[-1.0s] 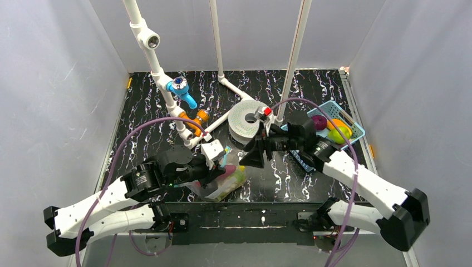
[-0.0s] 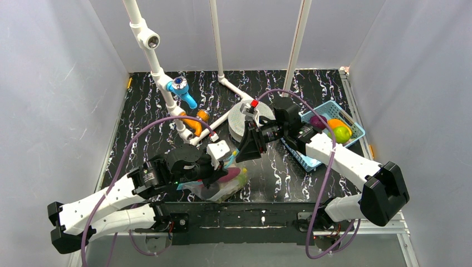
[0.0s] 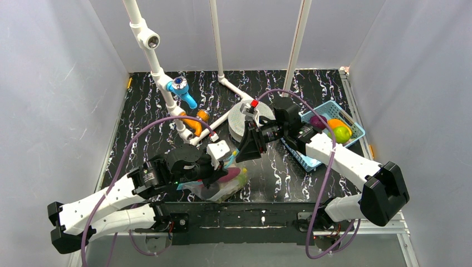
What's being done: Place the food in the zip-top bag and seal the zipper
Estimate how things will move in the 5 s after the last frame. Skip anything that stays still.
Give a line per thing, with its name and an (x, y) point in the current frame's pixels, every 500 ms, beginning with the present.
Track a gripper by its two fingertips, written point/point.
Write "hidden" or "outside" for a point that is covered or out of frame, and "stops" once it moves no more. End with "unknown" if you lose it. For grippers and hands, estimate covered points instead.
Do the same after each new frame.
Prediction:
clear zip-top bag of toy food: (218, 179) (219, 179) (219, 179) (220, 179) (220, 179) (221, 178) (220, 179) (220, 179) (220, 180) (223, 179) (229, 177)
robot's left gripper: (229, 171)/(229, 171) (228, 171)/(228, 171) (232, 156)/(240, 167) (240, 153)/(246, 161) (243, 157)/(246, 161) (242, 158)/(244, 160) (239, 161)/(240, 163) (241, 162)/(242, 163) (237, 163)/(237, 163) (219, 168)/(219, 168) (209, 172)/(210, 172)
robot's right gripper: (235, 160)/(234, 155) (234, 159)/(234, 159) (235, 160)/(235, 160) (237, 162)/(237, 162) (239, 164)/(239, 164) (238, 163)/(238, 163) (239, 164)/(239, 164) (239, 164)/(239, 164) (239, 162)/(239, 162) (247, 153)/(247, 153) (260, 145)/(260, 145)

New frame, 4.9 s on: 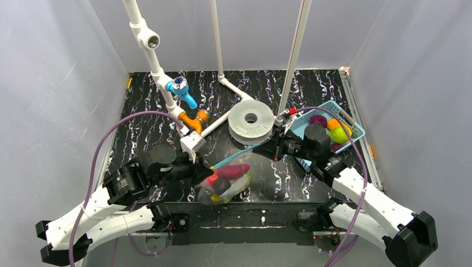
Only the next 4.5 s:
clear zip-top bag of toy food: (229, 178) (233, 174) (234, 173) (248, 158) (268, 172) (247, 182) (210, 166) (247, 177) (257, 177) (257, 177)
robot's left gripper: (213, 171)/(213, 171) (207, 175)/(207, 175) (204, 175)/(206, 177) (184, 166)/(197, 174) (170, 162)/(185, 168) (174, 161)/(189, 167) (172, 161)/(187, 167) (172, 162)/(187, 167) (168, 164)/(184, 168) (143, 153)/(156, 158)
robot's right gripper: (254, 148)/(254, 148) (264, 144)/(264, 144) (265, 145)/(265, 145) (269, 138)/(269, 138) (278, 145)/(278, 145) (236, 159)/(236, 159) (227, 149)/(227, 149) (280, 157)/(280, 157) (287, 154)/(303, 157) (304, 128)/(328, 128)

